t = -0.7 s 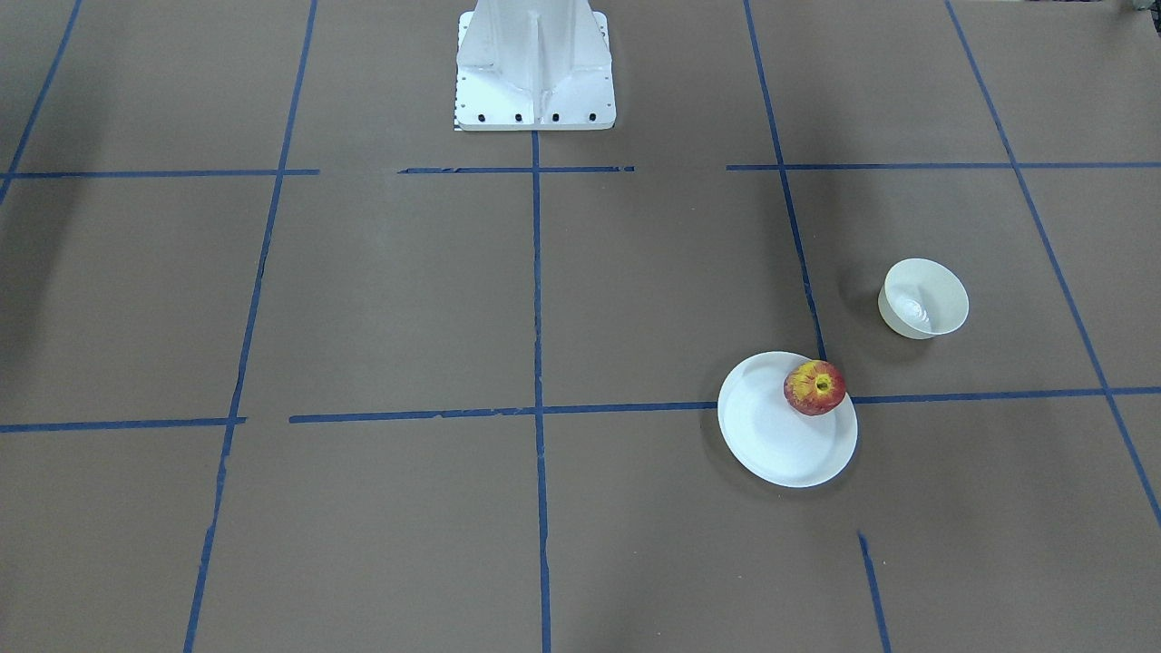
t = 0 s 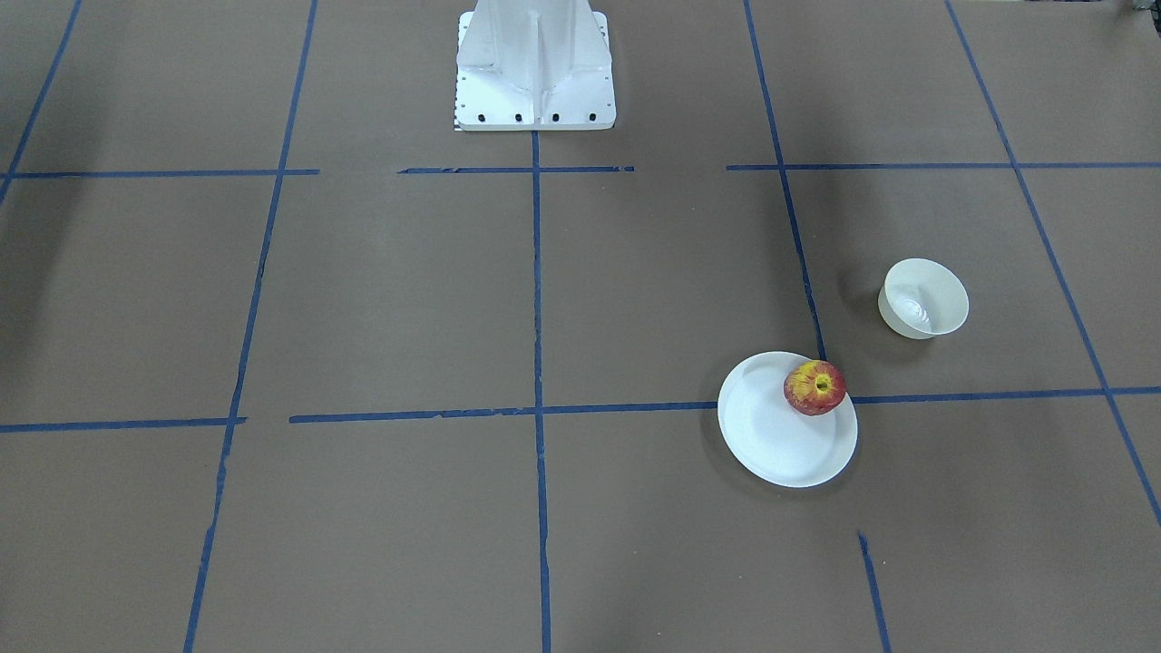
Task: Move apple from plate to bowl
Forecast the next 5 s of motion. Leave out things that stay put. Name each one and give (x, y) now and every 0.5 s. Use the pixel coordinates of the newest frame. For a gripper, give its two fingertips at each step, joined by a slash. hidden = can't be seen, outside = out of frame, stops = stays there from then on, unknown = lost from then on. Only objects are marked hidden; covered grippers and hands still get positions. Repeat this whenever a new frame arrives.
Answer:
red and yellow apple: (815, 386) (815, 386) (815, 386) (815, 386) (815, 386) (815, 386) (815, 386) (815, 386) (820, 386) (855, 385) (895, 371)
robot's left gripper: outside outside outside/(1109, 285) (990, 346)/(914, 340) (894, 392)/(826, 393) (847, 388)/(783, 389) (846, 393)/(783, 394) (844, 393)/(782, 394) (840, 392)/(782, 394) (850, 397)/(802, 399) (920, 379)/(867, 378)

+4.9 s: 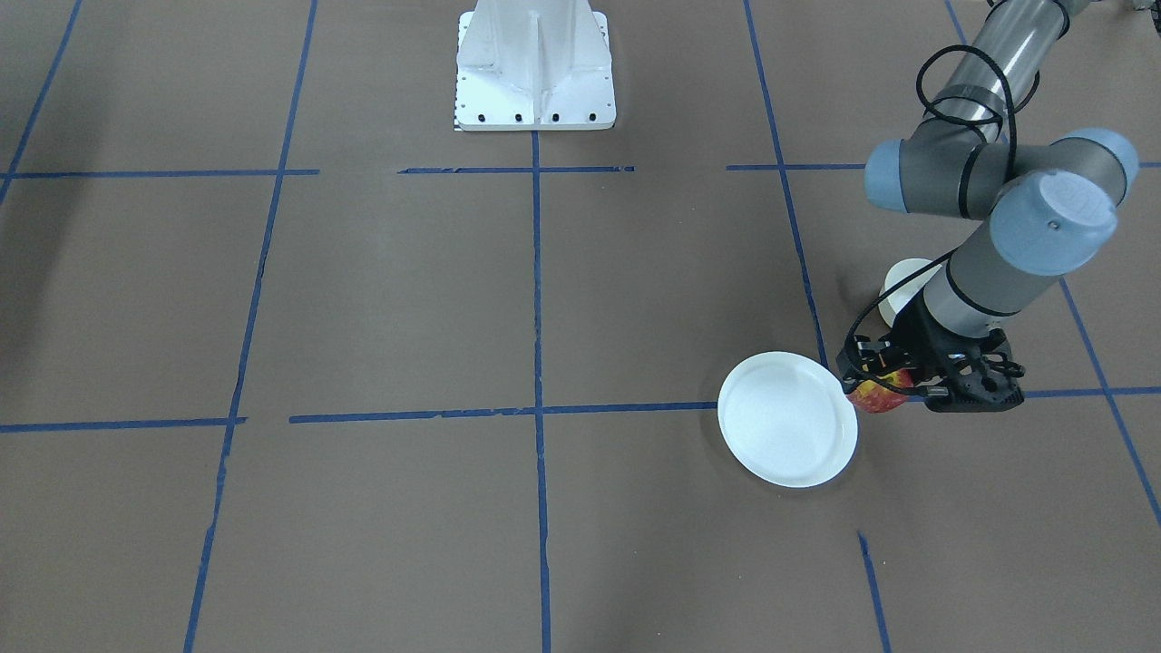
red and yellow apple: (880, 385) (938, 333) (996, 282) (974, 280) (938, 286) (931, 290) (927, 294) stops
robot's left gripper: (894, 390)/(844, 390) (993, 330)/(936, 326) (1022, 279)/(968, 278) (983, 289)/(935, 290) (952, 292)/(907, 295) (948, 293)/(903, 296) (956, 292)/(899, 296) (975, 291)/(912, 290) (1114, 286)/(1039, 276) outside outside

